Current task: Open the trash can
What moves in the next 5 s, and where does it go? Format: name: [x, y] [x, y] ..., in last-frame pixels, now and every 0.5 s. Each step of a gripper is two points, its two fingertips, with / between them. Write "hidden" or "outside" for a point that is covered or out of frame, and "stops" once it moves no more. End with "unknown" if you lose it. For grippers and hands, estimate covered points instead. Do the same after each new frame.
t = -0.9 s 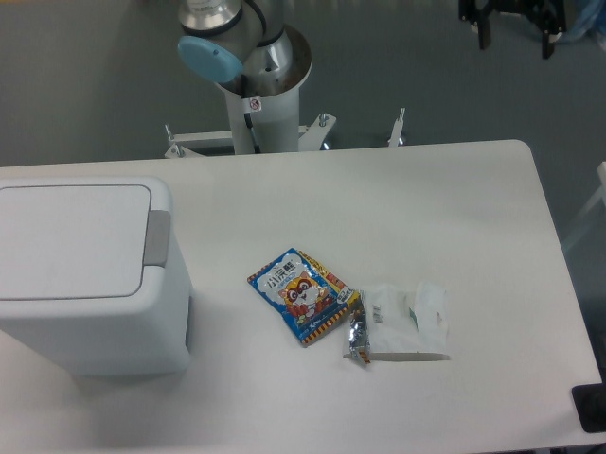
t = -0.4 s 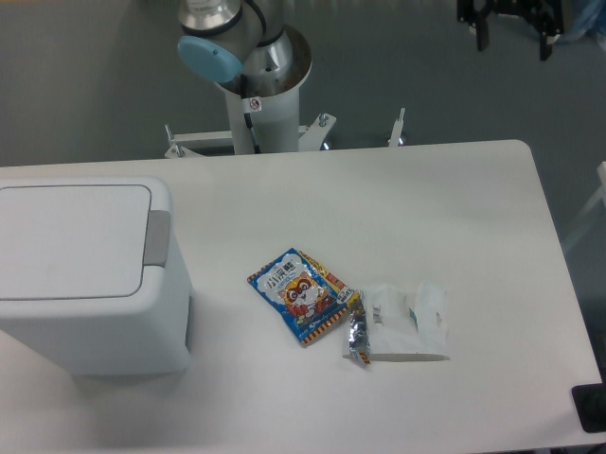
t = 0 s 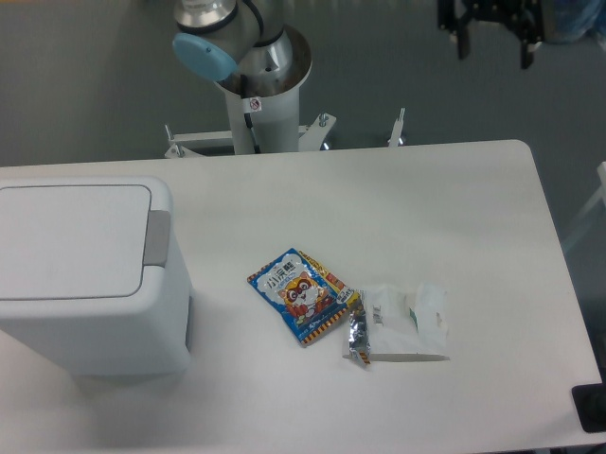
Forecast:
gripper: [528, 63]/[469, 55] [445, 98]/[382, 96] [379, 141]/[306, 136] [316, 213]/[243, 206] [280, 246]/[209, 242] [250, 247]/[179, 242] [242, 246]/[171, 240] [234, 247]/[163, 241] stops

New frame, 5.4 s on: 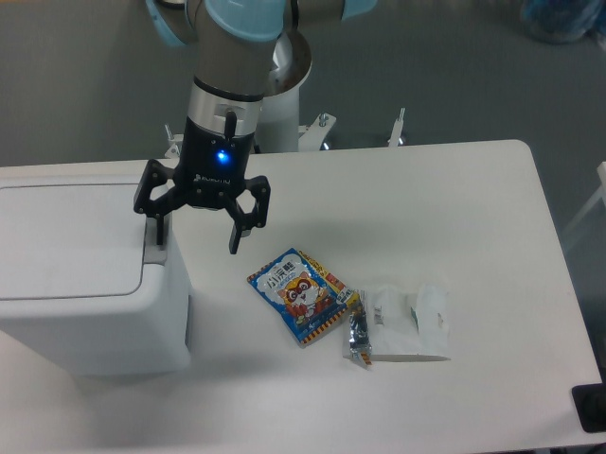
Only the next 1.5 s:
white trash can lid: [72, 241] [32, 226] [6, 189] [6, 236]
gripper: [230, 249]/[161, 242] [231, 250]/[162, 244] [231, 250]/[163, 244] [255, 241]/[181, 234]

